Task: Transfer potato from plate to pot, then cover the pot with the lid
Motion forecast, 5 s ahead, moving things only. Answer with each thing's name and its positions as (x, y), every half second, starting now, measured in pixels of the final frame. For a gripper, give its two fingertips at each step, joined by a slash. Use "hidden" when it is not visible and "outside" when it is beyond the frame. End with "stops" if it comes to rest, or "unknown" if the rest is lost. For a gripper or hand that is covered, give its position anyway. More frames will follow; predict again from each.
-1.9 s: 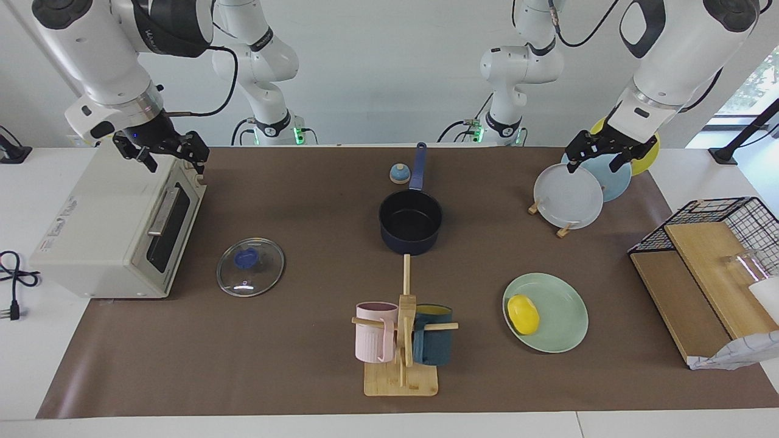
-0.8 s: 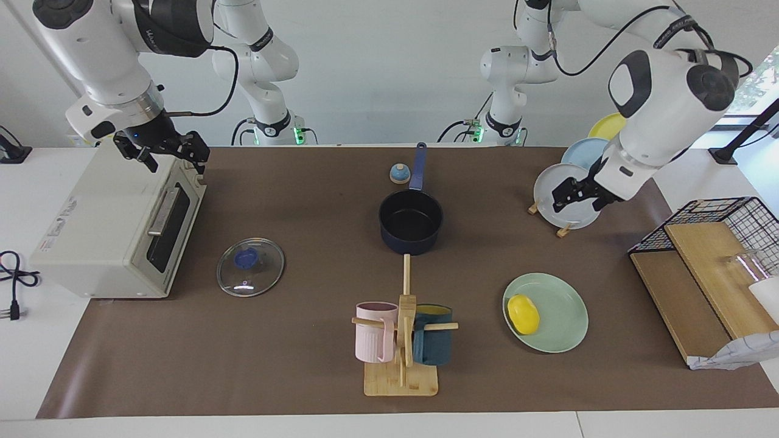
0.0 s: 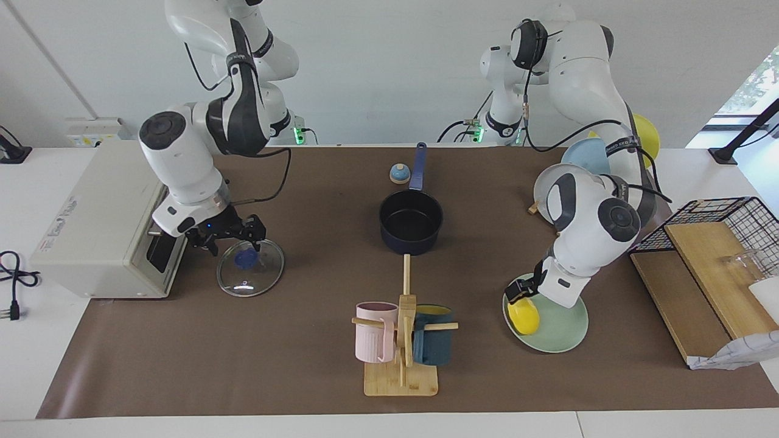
yellow potato: (523, 314) (525, 316) (527, 312) (529, 292) (496, 233) (418, 205) (414, 211) stops
glass lid with blue knob: (251, 266) (251, 266) (251, 266) (251, 266) (250, 266) (249, 265) (248, 252) (261, 224) (287, 220) (295, 220) (344, 213)
robot's left gripper: (513, 305)/(545, 297) (514, 318)/(545, 309) (520, 317)/(539, 312) (526, 276)/(546, 271) (444, 208)/(464, 204) (405, 210)/(424, 208) (403, 217)/(422, 216) (397, 217)/(415, 216) (395, 218)/(417, 218) (410, 210)/(441, 208) (509, 201)/(544, 198)
robot's right gripper: (221, 258)/(259, 254) (227, 262)/(263, 256) (226, 262)/(260, 257) (229, 262)/(262, 256) (232, 263)/(259, 257) (234, 261)/(258, 255) (220, 230)/(248, 223) (248, 218)/(276, 214) (275, 214)/(301, 210) (276, 213)/(303, 210) (328, 207)/(354, 204)

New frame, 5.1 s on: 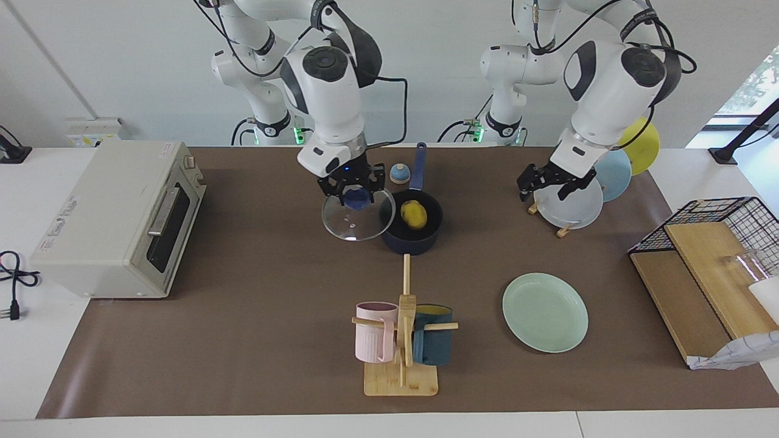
glass lid with blue knob: (358, 211) (403, 203) (413, 207) (410, 212) stops
robot's left gripper: (522, 199)/(557, 197) (555, 184)/(592, 185) (561, 173)/(600, 174) (558, 176)/(596, 176) (559, 176)/(597, 176) stops
robot's right gripper: (341, 204)/(367, 201) (397, 193)/(421, 192) (400, 203)/(424, 202) (398, 207)/(422, 206) (400, 207)/(423, 206) (400, 207)/(423, 206) (396, 206)/(429, 205) (363, 208)/(400, 209) (267, 196)/(310, 198) (232, 179)/(276, 182) (183, 181)/(226, 183)

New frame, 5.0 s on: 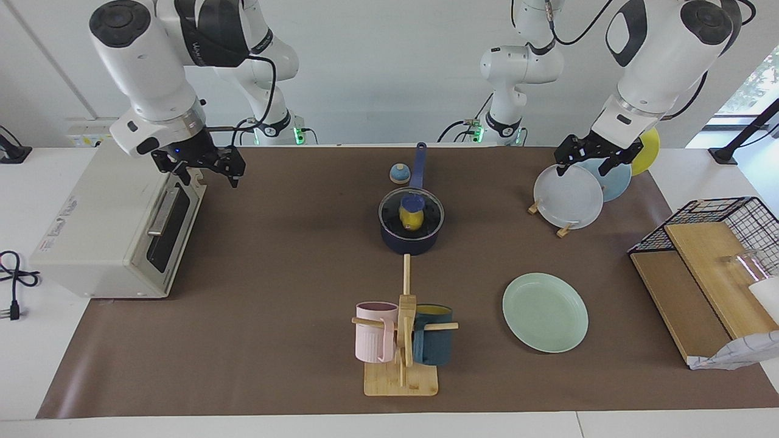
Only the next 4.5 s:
robot's right gripper: (183, 181)/(226, 183) (190, 168)/(233, 170) (178, 169)/(221, 172) (177, 171)/(220, 173) (167, 170)/(210, 173) stops

